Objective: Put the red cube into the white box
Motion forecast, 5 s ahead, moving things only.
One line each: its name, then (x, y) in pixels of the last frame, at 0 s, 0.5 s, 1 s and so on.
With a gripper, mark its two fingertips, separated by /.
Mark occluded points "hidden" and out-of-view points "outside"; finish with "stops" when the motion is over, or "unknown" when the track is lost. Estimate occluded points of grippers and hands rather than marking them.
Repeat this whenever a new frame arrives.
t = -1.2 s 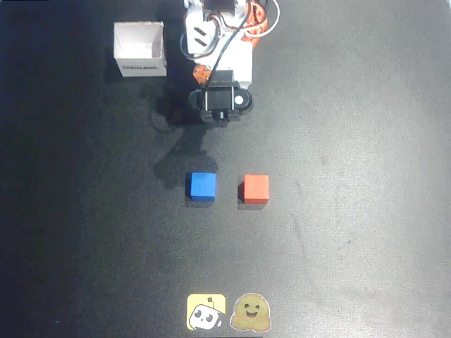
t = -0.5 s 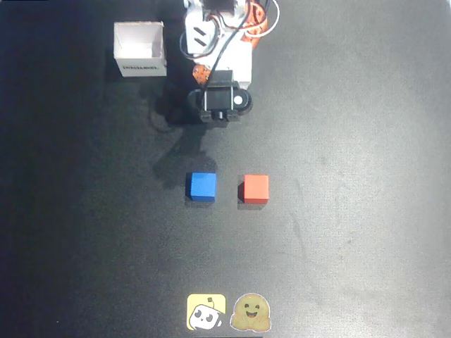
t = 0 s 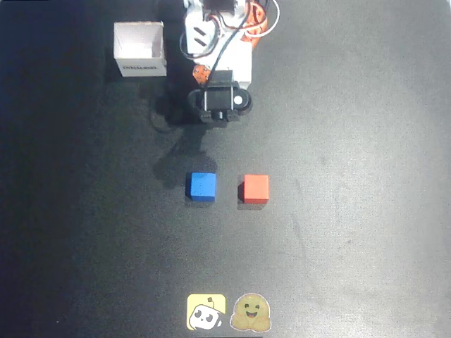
red cube: (256, 189) (256, 189) (256, 189) (256, 189) hidden hidden hidden hidden (175, 80) (152, 49) (142, 35)
orange and white gripper: (223, 115)/(228, 115) (226, 108)/(231, 108) (235, 127)/(246, 124) (249, 163)/(269, 156) (247, 176)/(270, 170) (245, 189)/(270, 184) (229, 173)/(252, 169) (204, 139)/(220, 134) (180, 105)/(189, 99) (146, 60)/(152, 59) (136, 46)/(141, 46)

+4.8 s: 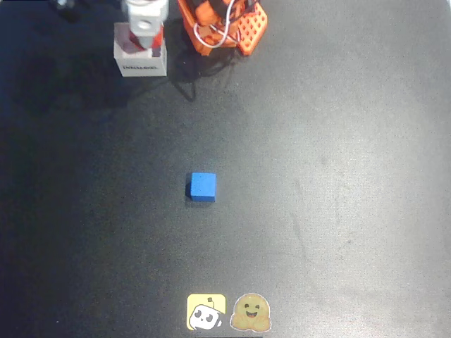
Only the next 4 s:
red cube: (147, 37) (134, 34) (146, 45) hidden (147, 46) stops
orange and white gripper: (141, 46)/(146, 47) (130, 44)/(134, 45) (123, 39)/(133, 45) (144, 85)/(150, 87) (220, 120)/(225, 121) (234, 117)/(239, 117) (230, 124)/(235, 124) (227, 121)/(232, 121) (225, 117)/(230, 117)

